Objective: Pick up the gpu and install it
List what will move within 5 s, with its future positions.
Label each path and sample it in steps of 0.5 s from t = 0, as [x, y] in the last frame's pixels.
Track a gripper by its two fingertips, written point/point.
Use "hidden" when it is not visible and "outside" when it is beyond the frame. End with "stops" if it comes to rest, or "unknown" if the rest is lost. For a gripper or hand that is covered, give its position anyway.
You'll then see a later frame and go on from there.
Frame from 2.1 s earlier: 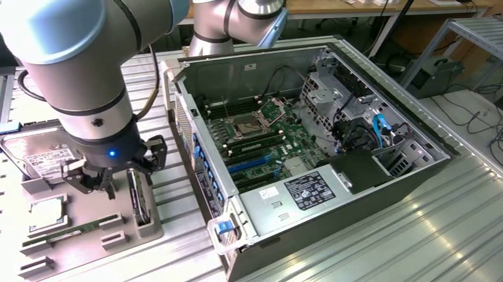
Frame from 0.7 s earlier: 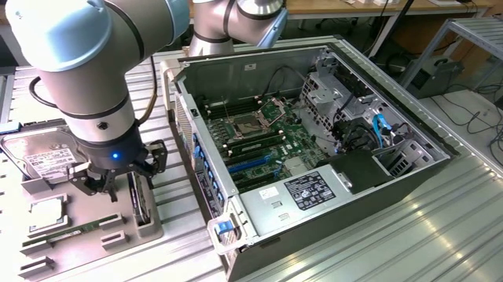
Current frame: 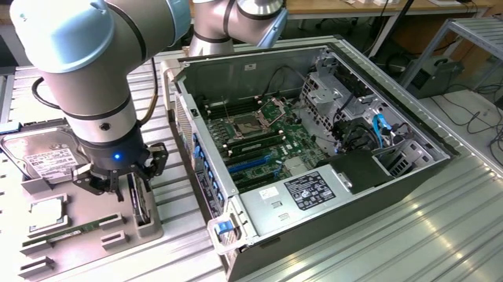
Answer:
gripper: [148, 188]/[121, 197] [147, 189]/[123, 197] [148, 189]/[124, 197] [144, 190]/[129, 196] [145, 190]/[130, 196] [143, 191]/[132, 195] [143, 191]/[132, 195] [143, 191]/[132, 195] [142, 190]/[132, 194] [142, 188]/[131, 192] [141, 186]/[130, 190]

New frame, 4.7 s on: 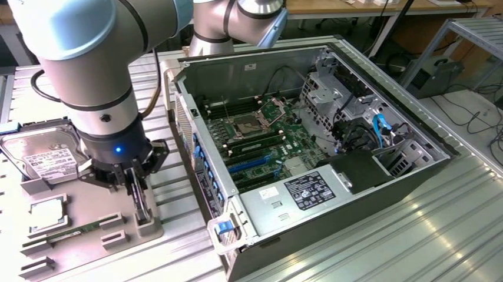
graphics card: [138, 193] [137, 191] [136, 189] [135, 187] [134, 185] [133, 183] [132, 181] [131, 179] [131, 178] stops
gripper: [141, 187]/[131, 191] [141, 186]/[130, 189] [140, 184]/[129, 188] [139, 181]/[128, 185] [139, 180]/[127, 183] [138, 178]/[127, 182] [138, 176]/[126, 180] [137, 175]/[125, 179] [137, 173]/[125, 176] stops

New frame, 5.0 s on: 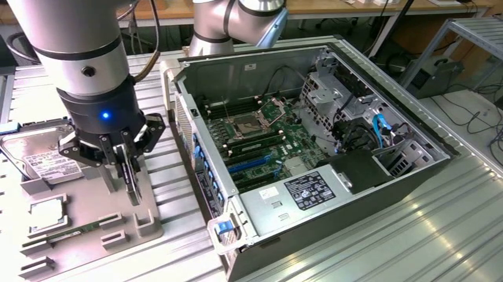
graphics card: [130, 174] [129, 172] [127, 169] [126, 165] [124, 162] [123, 158] [121, 153] [119, 146] [117, 139] [114, 131] [109, 118]
gripper: [136, 169]/[123, 173] [135, 167]/[123, 170] [134, 164]/[122, 168] [133, 161]/[120, 165] [132, 158]/[119, 162] [131, 154]/[118, 158] [129, 150]/[116, 154] [127, 142]/[113, 146] [125, 137]/[111, 141] [124, 132]/[109, 136] [122, 128]/[107, 132]

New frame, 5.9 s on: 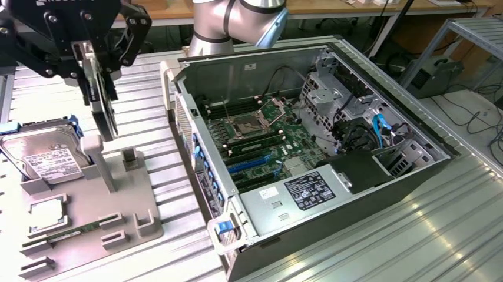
graphics card: [101, 94] [113, 86] [125, 82] [134, 81] [138, 80] [142, 80] [146, 79] [150, 79] [155, 78] [160, 77] [166, 76]
gripper: [112, 100]/[95, 104] [110, 91]/[92, 94] [137, 87]/[120, 90] [142, 86]/[125, 89] [145, 86]/[129, 89] [148, 85]/[131, 88] [151, 85]/[135, 88] [155, 84]/[140, 87] [160, 84]/[144, 87] [165, 83]/[149, 86] [170, 82]/[155, 85]

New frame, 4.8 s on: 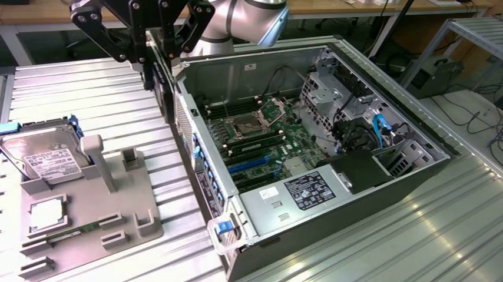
graphics card: [163, 77] [171, 76] [177, 75] [182, 74] [187, 74] [192, 73] [196, 73] [201, 73] [208, 72] [214, 72] [220, 71]
gripper: [168, 83]/[152, 85] [175, 82]/[160, 84] [180, 81]/[165, 84] [184, 80]/[170, 83] [188, 80]/[174, 83] [193, 79]/[179, 82] [197, 79]/[183, 81] [202, 78]/[189, 80] [208, 77]/[194, 80] [213, 76]/[200, 79] [218, 76]/[205, 78]

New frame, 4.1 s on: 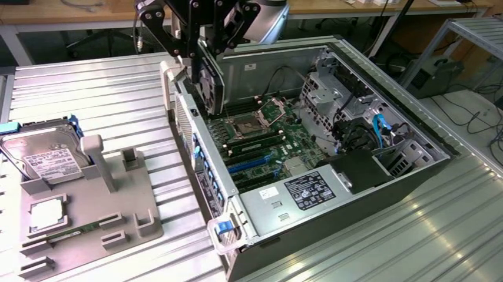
graphics card: [210, 72] [215, 72] [221, 71] [227, 71] [233, 70] [239, 69] [244, 69] [250, 69] [255, 68] [262, 68] [269, 66]
gripper: [209, 77]/[196, 79] [214, 76]/[201, 79] [219, 76]/[206, 78] [225, 75]/[212, 77] [230, 74]/[218, 76] [235, 73]/[223, 76] [240, 73]/[228, 75] [244, 72]/[232, 74] [250, 71]/[238, 73] [255, 71]/[244, 73] [263, 70]/[252, 72]

